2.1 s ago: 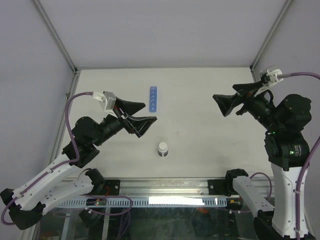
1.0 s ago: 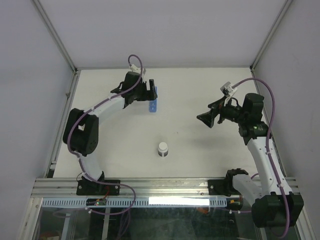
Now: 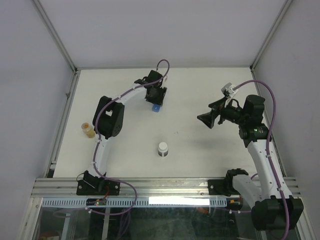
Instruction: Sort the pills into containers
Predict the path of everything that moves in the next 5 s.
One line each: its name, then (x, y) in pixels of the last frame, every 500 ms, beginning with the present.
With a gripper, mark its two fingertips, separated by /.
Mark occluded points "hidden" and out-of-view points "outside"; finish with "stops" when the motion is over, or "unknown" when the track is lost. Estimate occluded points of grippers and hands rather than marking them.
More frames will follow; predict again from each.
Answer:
blue pill organizer: (159, 100) (176, 111) (184, 119) (184, 119) (184, 119) (184, 120) (184, 122) (183, 124) (182, 127) stops
robot's left gripper: (156, 104)/(162, 105) (173, 113)/(175, 118) (180, 118)/(180, 126) (173, 104)/(176, 122) (157, 106)/(166, 121) (155, 111)/(164, 125) (158, 113)/(164, 128) (163, 118)/(166, 133) (165, 119)/(168, 133) (165, 122)/(167, 135) (167, 121)/(169, 132)
robot's right gripper: (198, 116)/(208, 105) (198, 115)/(209, 105) (203, 114)/(215, 104) (201, 129)/(207, 112) (194, 127)/(190, 112) (189, 126)/(186, 115) (187, 126)/(185, 119) (185, 133)/(183, 127) stops

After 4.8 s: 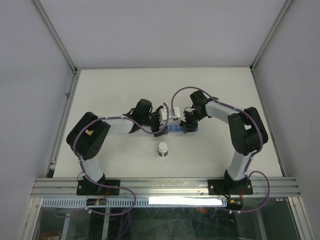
robot's left gripper: (166, 120)/(169, 133) (167, 123)/(169, 132) (169, 125)/(169, 131) (169, 126)/(170, 131) (167, 125)/(169, 130) (166, 119)/(170, 126) (163, 119)/(168, 130) (163, 121)/(167, 131) (162, 120)/(167, 130) (162, 117)/(167, 126) (161, 113)/(167, 122)

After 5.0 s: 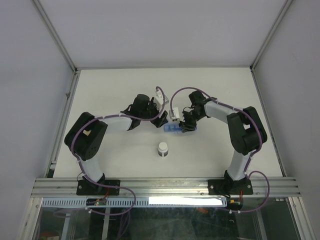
white bottle with dark label: (163, 149) (163, 149) (163, 149) (163, 149) (163, 149) (163, 149) hidden hidden hidden hidden (121, 94)
robot's left gripper: (161, 113)/(168, 121) (161, 115)/(168, 122) (160, 115)/(167, 121) (159, 114)/(166, 120) (152, 114)/(162, 120) (152, 127)/(160, 132) (156, 142)/(173, 148) (155, 145)/(170, 150) (143, 134)/(152, 134) (116, 104)/(123, 100) (113, 98)/(127, 91)
robot's right gripper: (182, 132)/(181, 125) (182, 132)/(181, 125) (182, 132)/(181, 126) (182, 132)/(181, 126) (185, 135)/(182, 124) (183, 130)/(182, 115) (196, 122)/(203, 111) stops

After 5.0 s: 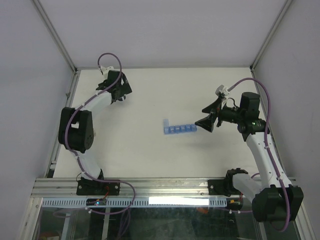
clear bottle of yellow pills: (89, 130) (89, 130) (89, 130) (89, 130) (103, 126) (156, 122) (182, 125) (191, 127) stops
robot's left gripper: (113, 96)/(128, 90) (100, 96)/(116, 91) (78, 123)/(92, 110) (82, 131)/(92, 121) (92, 127)/(98, 121) (151, 113)/(156, 112) (180, 120)/(185, 121) (186, 124)/(192, 125) stops
robot's right gripper: (195, 122)/(202, 111) (195, 125)/(200, 113) (193, 125)/(199, 113) (193, 125)/(199, 113) (193, 125)/(199, 113) (192, 141)/(191, 123) (188, 137)/(188, 119) (185, 134)/(187, 119) (185, 133)/(187, 119) (184, 134)/(186, 121) (184, 133)/(185, 123)

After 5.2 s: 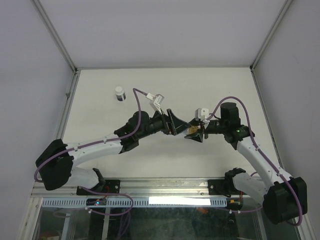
clear bottle of yellow pills: (190, 130) (190, 133) (190, 136) (190, 137) (190, 137) (190, 136) (190, 135) stops
robot's left gripper: (182, 123)/(191, 125) (166, 121)/(172, 139) (177, 127)/(179, 149) (184, 128)/(185, 142) (185, 129)/(185, 142) (185, 134)/(186, 140) (184, 133)/(187, 136) (179, 132)/(189, 141) (173, 132)/(179, 151) (176, 123)/(179, 140) (182, 123)/(185, 138)
robot's right gripper: (184, 136)/(185, 126) (187, 141)/(186, 131) (187, 144)/(186, 135) (188, 145)/(186, 135) (188, 146)/(187, 136) (188, 146)/(187, 137) (188, 144)/(188, 135) stops

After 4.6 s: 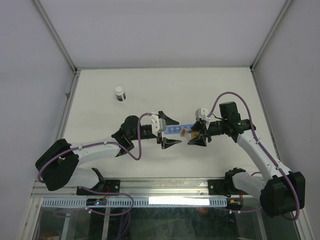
robot's left gripper: (179, 124)/(181, 140) (183, 124)/(185, 137) (185, 128)/(186, 136) (184, 129)/(186, 134) (180, 129)/(190, 134) (177, 128)/(186, 137) (179, 129)/(183, 149) (183, 125)/(184, 140) (185, 127)/(186, 138) (185, 130)/(186, 137) (184, 131)/(189, 134)

